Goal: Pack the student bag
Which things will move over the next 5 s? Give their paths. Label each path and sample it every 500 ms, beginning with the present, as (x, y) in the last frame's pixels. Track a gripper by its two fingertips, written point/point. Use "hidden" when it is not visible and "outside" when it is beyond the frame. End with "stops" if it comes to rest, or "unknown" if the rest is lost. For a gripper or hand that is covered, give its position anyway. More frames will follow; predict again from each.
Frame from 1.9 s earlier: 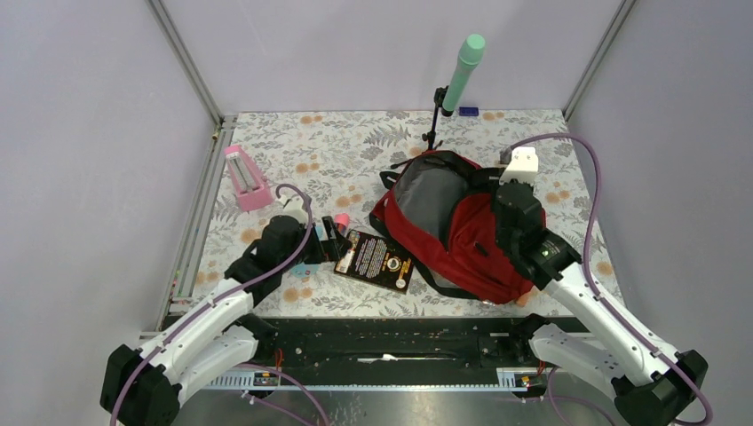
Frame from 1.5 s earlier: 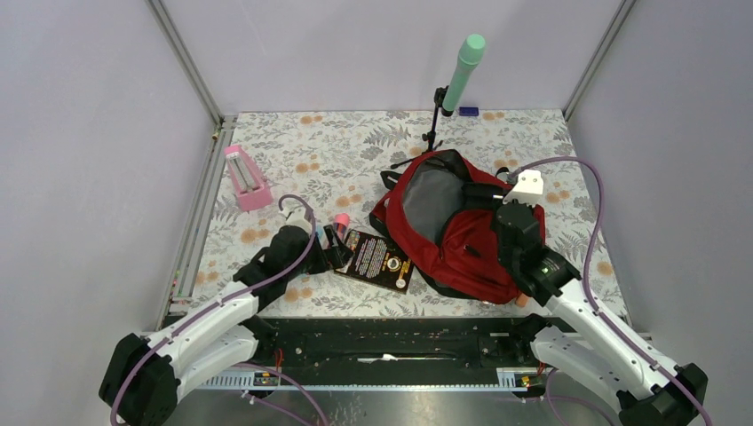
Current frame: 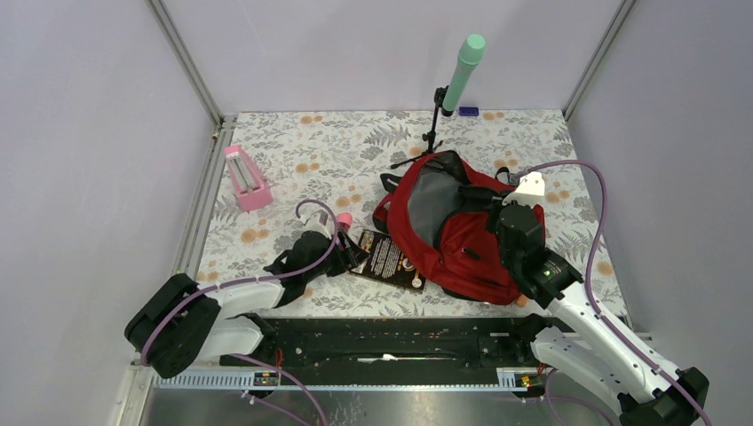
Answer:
black book: (389, 261) (393, 261) (393, 262) (395, 265) (407, 273) (411, 277) (416, 279) (418, 282) (422, 287) stops
pink-capped tube: (340, 233) (340, 225) (341, 215) hidden (339, 213) stops
robot's left gripper: (352, 261)/(368, 254) (358, 254)/(375, 248) (361, 240)/(384, 235) (374, 235)/(390, 233) (388, 237)/(398, 236) (389, 244)/(402, 243) (400, 243)/(404, 243) (403, 239)/(403, 239) (403, 249)/(403, 249) (406, 257)/(408, 257) (413, 260)/(416, 261)

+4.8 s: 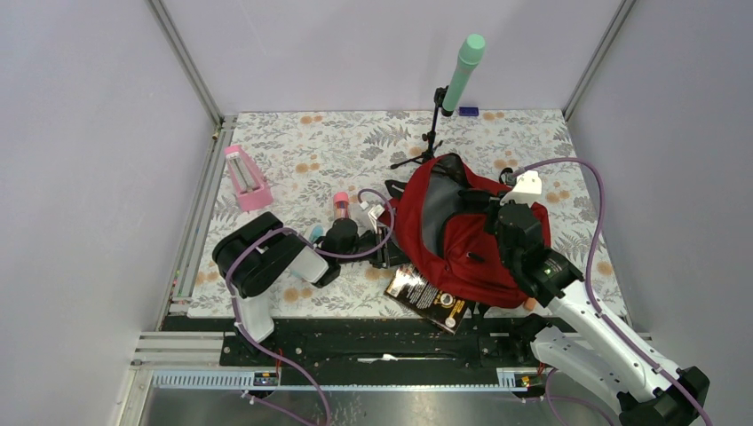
red backpack: (467, 233) (469, 234) (471, 234) (474, 234) (479, 235) (483, 236) (490, 243) (492, 247) stops
black book: (427, 295) (416, 287) (401, 271) (379, 239) (391, 227) (404, 216) (410, 227) (408, 239) (407, 242) (413, 253) (417, 250)
robot's left gripper: (410, 259)/(413, 259) (409, 262)/(409, 262) (381, 247)/(381, 247) (360, 215)/(360, 215) (376, 171)/(376, 171) (391, 171)/(391, 171) (385, 204)/(386, 204) (378, 219)/(387, 218) (376, 230)/(392, 227) (386, 237)/(404, 235) (396, 236)/(397, 236)

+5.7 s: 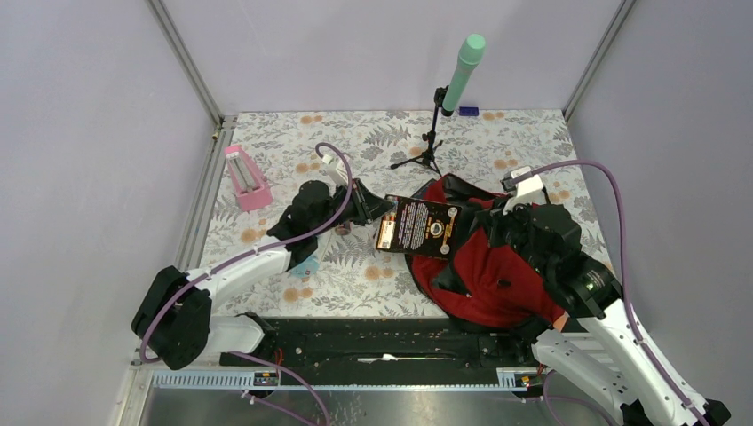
red backpack: (487, 254) (483, 256) (481, 257) (479, 258) (481, 258) (479, 258) (482, 245) (489, 234) (495, 234) (501, 234) (504, 234)
black book: (418, 227) (431, 233) (443, 242) (452, 248) hidden (458, 262) (470, 246) (487, 233) (500, 236) (513, 239) (518, 241)
robot's left gripper: (392, 204)/(394, 205) (410, 212)/(411, 212) (427, 222)/(429, 222) (452, 229)/(453, 229) (463, 236)/(464, 235) (434, 227)/(458, 231) (399, 200)/(428, 204) (377, 199)/(406, 200) (388, 209)/(411, 204) (398, 209)/(416, 203) (403, 205)/(419, 199)
robot's right gripper: (478, 211)/(478, 211) (472, 213)/(472, 213) (469, 207)/(469, 207) (467, 206)/(467, 206) (466, 206)/(466, 206) (480, 202)/(480, 202) (523, 173)/(523, 173) (574, 143)/(574, 143) (595, 152)/(595, 152) (585, 160)/(585, 160) (579, 161)/(579, 161)

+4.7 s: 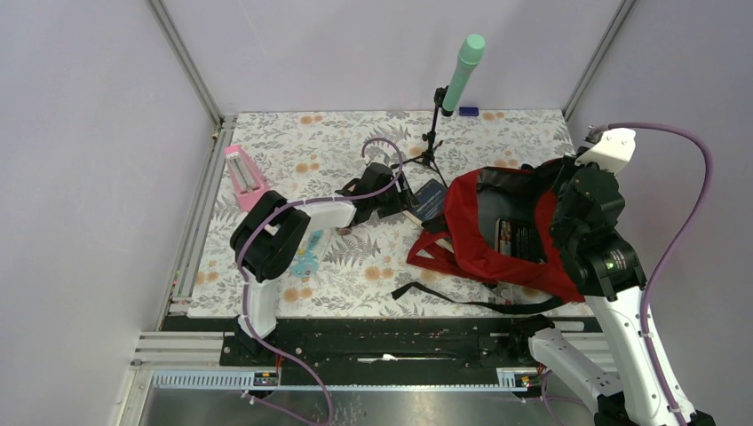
red backpack: (504, 234) (504, 234) (502, 234) (500, 235) (498, 242) (495, 248) (489, 242) (482, 235) (476, 229) (469, 232) (465, 235)
black book: (519, 240) (518, 241) (518, 242) (515, 244) (514, 252) (513, 261) (497, 254) (480, 247) (463, 239) hidden hidden
blue book: (438, 212) (438, 212) (438, 212) (437, 212) (419, 211) (401, 210) (403, 216) (407, 224) (410, 231) (419, 241) (426, 247)
robot's left gripper: (400, 208)/(417, 202) (405, 203)/(420, 197) (413, 202)/(426, 197) (418, 202)/(418, 202) (399, 198)/(399, 198) (394, 186)/(394, 186) (379, 188)/(379, 188) (375, 186)/(375, 186) (392, 199)/(392, 199) (409, 205)/(409, 205) (387, 212)/(407, 211)
robot's right gripper: (583, 160)/(583, 160) (576, 161)/(576, 161) (573, 161)/(573, 161) (570, 162)/(570, 162) (563, 168)/(563, 168) (562, 169)/(562, 169) (522, 165)/(522, 165) (460, 149)/(460, 149) (462, 151)/(462, 151) (466, 157)/(466, 157) (470, 162)/(470, 162)

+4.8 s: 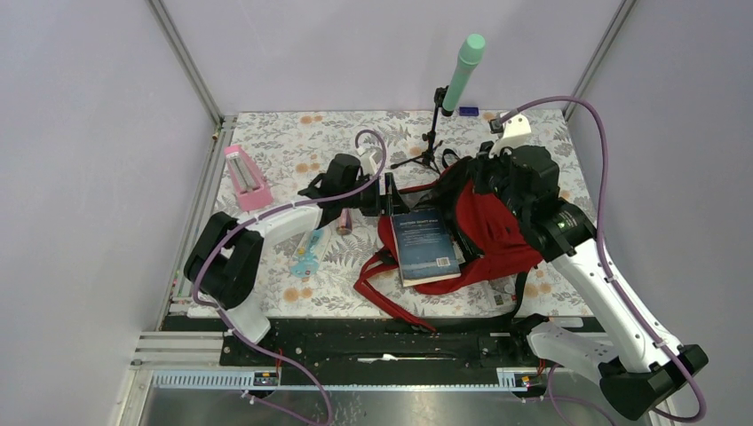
blue book: (426, 247) (426, 247) (431, 248) (436, 248) (439, 248) (451, 241) (463, 231) hidden hidden hidden hidden
robot's left gripper: (393, 211)/(409, 210) (387, 234)/(405, 228) (395, 244)/(411, 237) (403, 249)/(418, 242) (413, 244)/(414, 243) (427, 230)/(429, 230) (449, 213)/(451, 213) (420, 207)/(440, 210) (375, 226)/(400, 229) (376, 218)/(406, 219) (390, 220)/(416, 219)
robot's right gripper: (469, 161)/(469, 161) (470, 163)/(470, 163) (472, 164)/(472, 164) (472, 164)/(472, 164) (471, 165)/(471, 165) (471, 166)/(471, 166) (465, 167)/(465, 167) (470, 170)/(488, 167) (476, 208)/(512, 211) (492, 252)/(522, 270) (486, 252)/(508, 272)

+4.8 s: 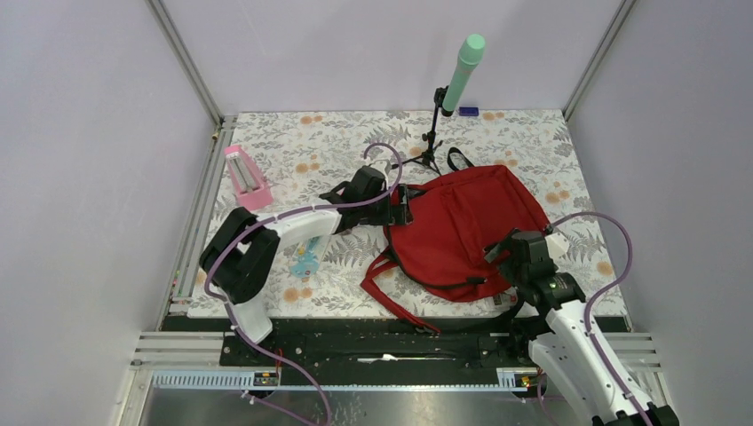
red backpack: (465, 232) (455, 225) (443, 219) (432, 217) (422, 216) (422, 219) stops
green microphone on tripod: (447, 104) (445, 101) (429, 97) (400, 93) (375, 91) stops
robot's left gripper: (383, 219)/(411, 219) (405, 228)/(406, 228) (414, 239)/(414, 239) (420, 246)/(421, 246) (397, 247)/(424, 250) (345, 217)/(376, 222) (346, 220)/(374, 223) (366, 199)/(394, 200) (374, 201)/(397, 202) (389, 201)/(389, 201) (388, 196)/(389, 196)
robot's right gripper: (490, 254)/(513, 276) (482, 250)/(488, 255) (479, 232)/(479, 232) (461, 209)/(461, 209) (458, 190)/(480, 194) (476, 191)/(501, 196) (458, 215)/(480, 215) (466, 228)/(479, 228) (470, 233)/(476, 233) (476, 230)/(476, 230) (474, 239)/(474, 239)

